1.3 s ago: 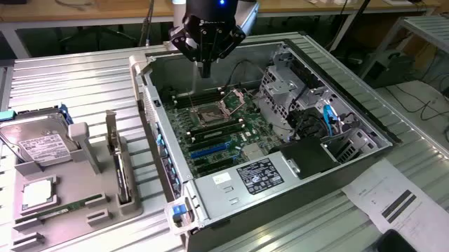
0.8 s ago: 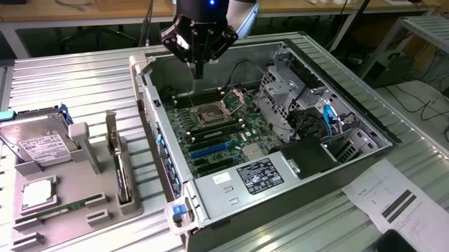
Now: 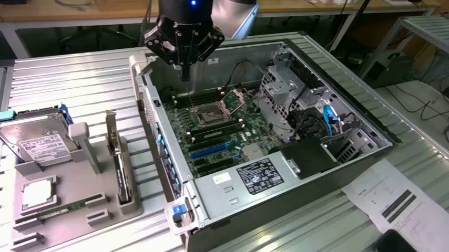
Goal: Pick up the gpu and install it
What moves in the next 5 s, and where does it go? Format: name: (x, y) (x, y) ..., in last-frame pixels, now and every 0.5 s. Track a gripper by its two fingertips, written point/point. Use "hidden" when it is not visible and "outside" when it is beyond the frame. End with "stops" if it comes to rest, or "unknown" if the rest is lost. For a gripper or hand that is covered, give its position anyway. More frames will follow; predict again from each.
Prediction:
gripper: (183, 77)/(183, 77) (173, 79)/(173, 79) (161, 81)/(161, 81) (151, 83)/(150, 83) (137, 86)/(137, 86) (124, 89)/(123, 89) (111, 92)/(110, 92) (99, 94)/(99, 94) (99, 94)/(99, 94) (99, 94)/(99, 94) (105, 93)/(93, 95)

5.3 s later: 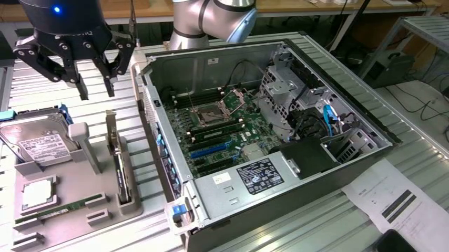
gripper: (109, 92)/(88, 95) (114, 92)/(83, 97) (116, 103)/(85, 109) (119, 111)/(88, 117) (122, 124)/(91, 131) (123, 128)/(93, 134) (124, 131)/(95, 138) (125, 135)/(96, 142) (126, 137)/(97, 144) (126, 136)/(98, 143) (126, 140)/(99, 147)

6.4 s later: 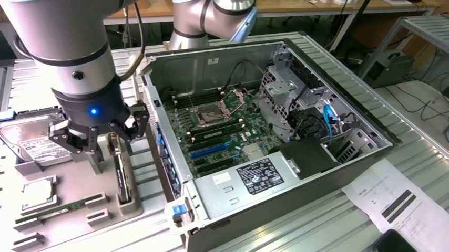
gripper: (129, 148)/(103, 156) (131, 155)/(105, 163) (132, 158)/(107, 166) (132, 161)/(108, 168) (132, 159)/(108, 167) (132, 161)/(109, 168) (133, 163)/(110, 170) (133, 164)/(110, 171) (133, 164)/(110, 171) (131, 165)/(112, 171) (129, 166)/(114, 171)

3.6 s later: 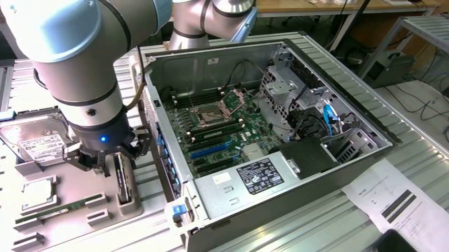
graphics card: (119, 167) (119, 167) (119, 167) (119, 167) (119, 167) (119, 167) (119, 167) (118, 167) (117, 163) (115, 157) (113, 150)
gripper: (133, 164)/(110, 171) (133, 164)/(110, 171) (131, 165)/(112, 171) (129, 166)/(114, 171) (129, 166)/(114, 171) (126, 168)/(117, 170) (126, 168)/(117, 170) (126, 167)/(117, 170) (124, 162)/(115, 165) (122, 156)/(112, 158) (120, 149)/(109, 152)

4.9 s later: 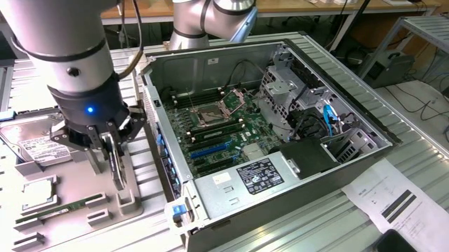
graphics card: (113, 152) (111, 144) (109, 137) (106, 129) (104, 121) (100, 111) (98, 104) (100, 102) (118, 99) (137, 97) (154, 95)
gripper: (120, 151)/(110, 153) (118, 144)/(107, 146) (115, 136)/(103, 138) (112, 127)/(100, 130) (108, 118)/(96, 120) (104, 106)/(91, 109) (102, 99)/(88, 102) (108, 98)/(94, 101) (125, 95)/(112, 97) (142, 92)/(130, 94) (158, 89)/(146, 91)

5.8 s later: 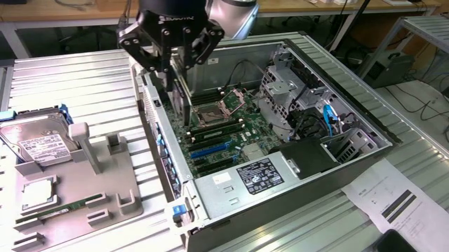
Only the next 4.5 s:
graphics card: (180, 92) (194, 90) (209, 87) (223, 84) (236, 82) (249, 80) (259, 78) (265, 77) stops
gripper: (181, 85)/(170, 87) (195, 83)/(185, 85) (210, 81)/(200, 83) (225, 79)/(215, 81) (236, 77)/(227, 79) (250, 75)/(241, 77) (264, 72)/(256, 74) (270, 71)/(262, 73) stops

